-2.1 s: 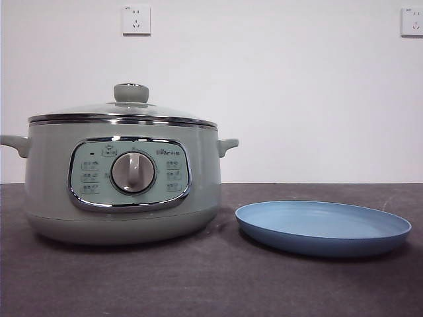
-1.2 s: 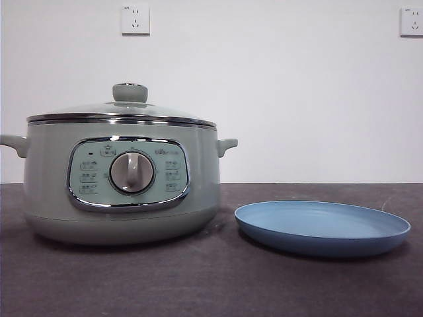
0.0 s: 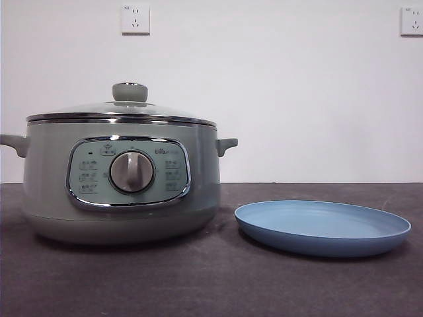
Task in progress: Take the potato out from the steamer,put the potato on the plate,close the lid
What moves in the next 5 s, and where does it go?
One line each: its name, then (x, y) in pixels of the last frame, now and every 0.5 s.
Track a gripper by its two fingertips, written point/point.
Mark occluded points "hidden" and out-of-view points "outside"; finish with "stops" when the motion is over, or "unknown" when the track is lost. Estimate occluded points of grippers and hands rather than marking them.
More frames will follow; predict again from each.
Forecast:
glass lid with knob: (123, 108) (123, 108) (123, 108) (123, 108) (123, 108) (123, 84) (124, 22) hidden hidden hidden hidden
left gripper: outside (83, 10)/(122, 1) (109, 66)/(150, 46) (114, 101)/(155, 91) (117, 102)/(154, 101) (120, 73)/(153, 74) (118, 5)/(149, 6) outside outside outside outside
right gripper: outside outside outside outside outside outside outside outside (124, 32)/(185, 71) (84, 131)/(154, 157) (108, 153)/(143, 160)

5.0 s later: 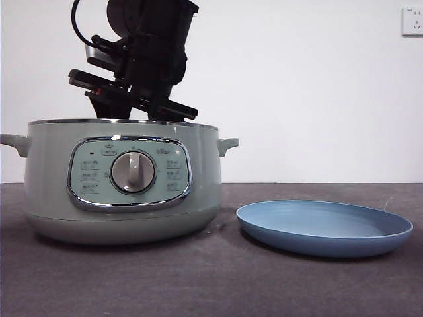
glass lid with knob: hidden hidden hidden hidden hidden hidden (122, 73) (125, 106) stops
orange-brown potato: hidden hidden (311, 118) (305, 214) stops
left gripper: outside outside outside outside outside outside (120, 55)/(152, 57) (123, 98)/(156, 99) (127, 94)/(159, 94) outside outside
right gripper: (109, 153)/(143, 160) outside (286, 114)/(321, 108) (277, 204)/(321, 203) (271, 194)/(331, 197) outside outside outside outside outside outside

